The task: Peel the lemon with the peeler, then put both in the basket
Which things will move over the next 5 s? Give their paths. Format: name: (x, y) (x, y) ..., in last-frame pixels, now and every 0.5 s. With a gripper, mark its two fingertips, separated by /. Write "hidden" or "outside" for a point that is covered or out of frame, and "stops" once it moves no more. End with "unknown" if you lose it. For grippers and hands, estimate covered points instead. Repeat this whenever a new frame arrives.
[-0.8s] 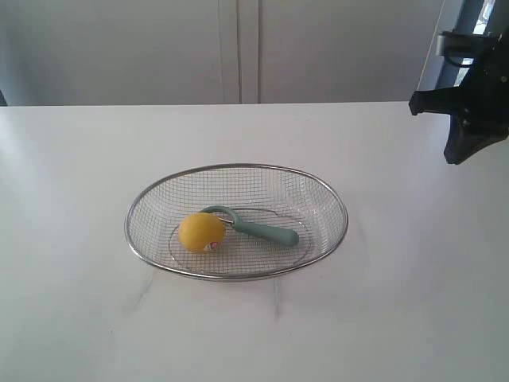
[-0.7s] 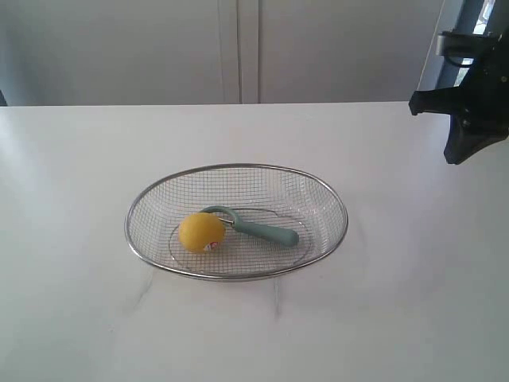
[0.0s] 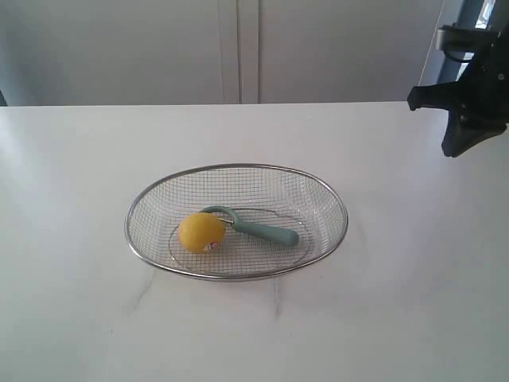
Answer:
robot's right gripper: (447, 152)/(447, 152) (444, 143)/(444, 143) (444, 143)/(444, 143) (444, 143)/(444, 143) (452, 124)/(452, 124) (488, 72)/(488, 72) outside outside outside outside outside

